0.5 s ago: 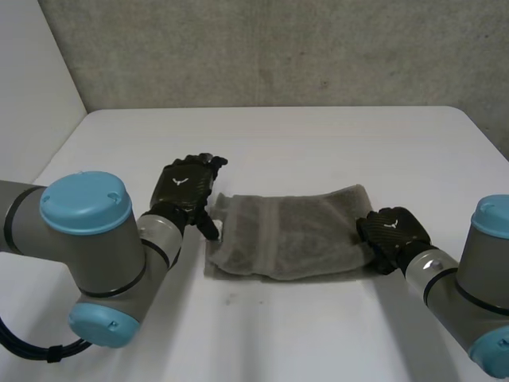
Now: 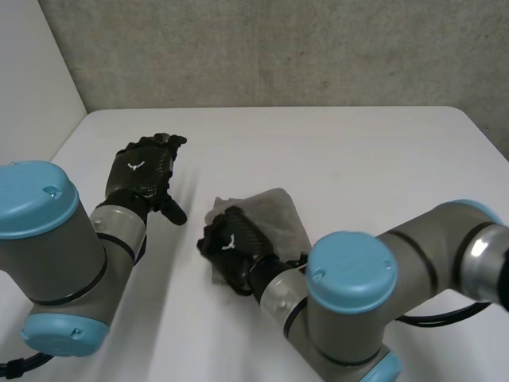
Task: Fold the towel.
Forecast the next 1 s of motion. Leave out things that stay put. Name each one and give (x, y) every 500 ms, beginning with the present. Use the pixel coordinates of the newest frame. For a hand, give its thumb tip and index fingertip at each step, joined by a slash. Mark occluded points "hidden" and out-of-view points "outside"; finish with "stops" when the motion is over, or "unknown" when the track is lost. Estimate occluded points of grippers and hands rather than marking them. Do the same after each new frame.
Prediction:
left hand: (183, 221)/(185, 140) (233, 227)/(237, 147) (228, 276)/(229, 206)
right hand: (219, 266)/(200, 245) (294, 236)/(274, 164) (293, 267)/(270, 207)

